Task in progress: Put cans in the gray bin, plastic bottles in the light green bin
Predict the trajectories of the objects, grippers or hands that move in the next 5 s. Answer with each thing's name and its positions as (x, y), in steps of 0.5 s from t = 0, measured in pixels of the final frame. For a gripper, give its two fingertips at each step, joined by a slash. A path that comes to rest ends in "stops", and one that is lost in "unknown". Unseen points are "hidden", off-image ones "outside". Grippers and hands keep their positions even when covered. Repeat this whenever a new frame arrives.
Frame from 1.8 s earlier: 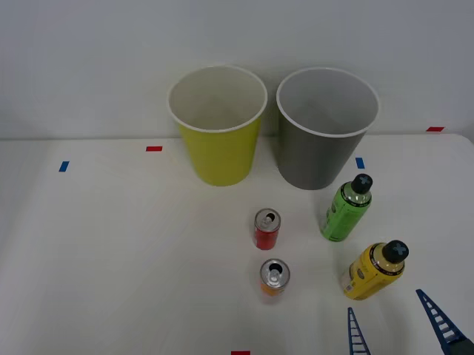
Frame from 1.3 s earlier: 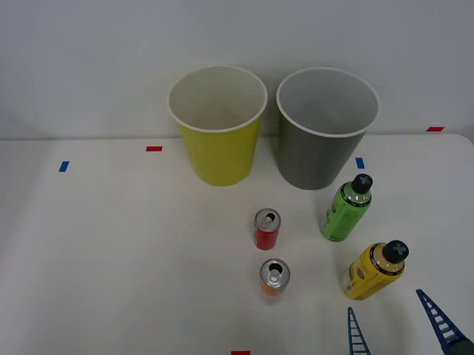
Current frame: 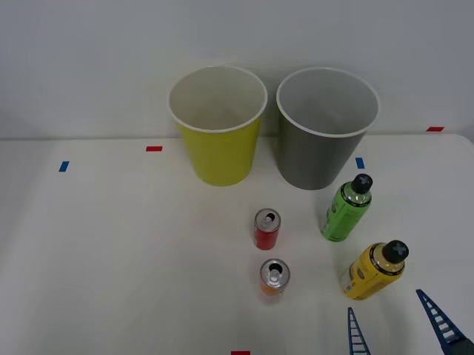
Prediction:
robot's right gripper: (353, 313)/(417, 296) (353, 313)/(417, 296) (353, 313)/(417, 296) (353, 318)/(416, 303) (374, 330)/(442, 328) (363, 326)/(427, 327) (353, 306)/(414, 308) (346, 280)/(403, 281) (341, 262)/(396, 263) (347, 257)/(402, 256) (346, 253)/(401, 252)

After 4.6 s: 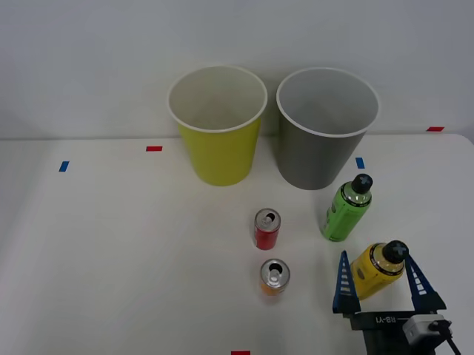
yellow-labeled plastic bottle: (373, 271) (373, 271) (373, 271) (373, 271) (372, 272) (380, 267) (396, 255) (388, 200) (344, 147) (278, 91) (240, 55)
robot's right gripper: (346, 255)/(401, 254) (347, 253)/(402, 252) (346, 250)/(401, 250) (353, 250)/(391, 249) (365, 249)/(376, 249) (374, 255)/(386, 255) (386, 239)/(400, 237) (381, 170)/(392, 169) (340, 115)/(351, 114) (269, 64)/(280, 65) (222, 25)/(234, 27)

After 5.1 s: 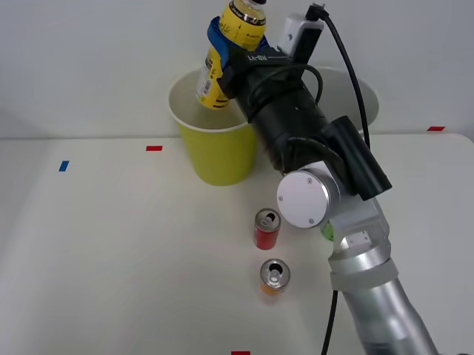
yellow-labeled plastic bottle: (232, 47) (231, 35) (224, 31) (219, 45) (215, 126) (232, 128) (234, 124) (225, 123) (213, 125) stops
robot's right gripper: (221, 20)/(233, 21) (218, 13)/(229, 13) (212, 8)/(223, 8) (193, 10)/(229, 9) (180, 12)/(234, 10) (181, 10)/(235, 8) (181, 11)/(238, 6) (243, 60)/(298, 55) (325, 129)/(385, 122) (381, 180)/(446, 178) (387, 222)/(445, 233)

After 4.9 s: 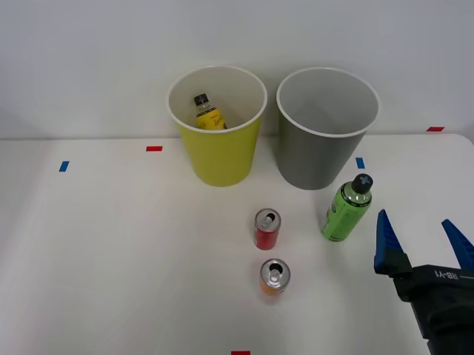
robot's right gripper: (386, 217)/(444, 226) (401, 246)/(458, 264) (401, 254)/(452, 277) (397, 263)/(439, 287) (406, 280)/(453, 299) (418, 292)/outside (414, 292)/outside (409, 293)/(473, 313) (370, 300)/(423, 302) (375, 310)/(428, 304) (365, 311)/(419, 301)

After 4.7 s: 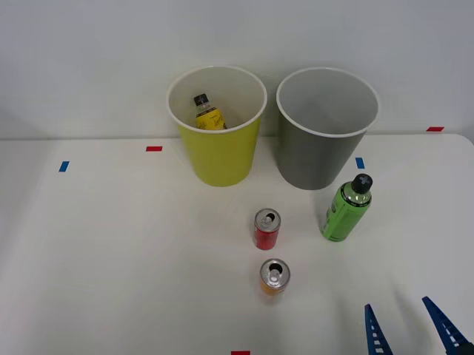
robot's right gripper: (370, 310)/(423, 303) (369, 309)/(422, 301) (383, 308)/(439, 312) (389, 313)/(445, 320) (380, 316)/(444, 324) (384, 320)/(449, 329) stops

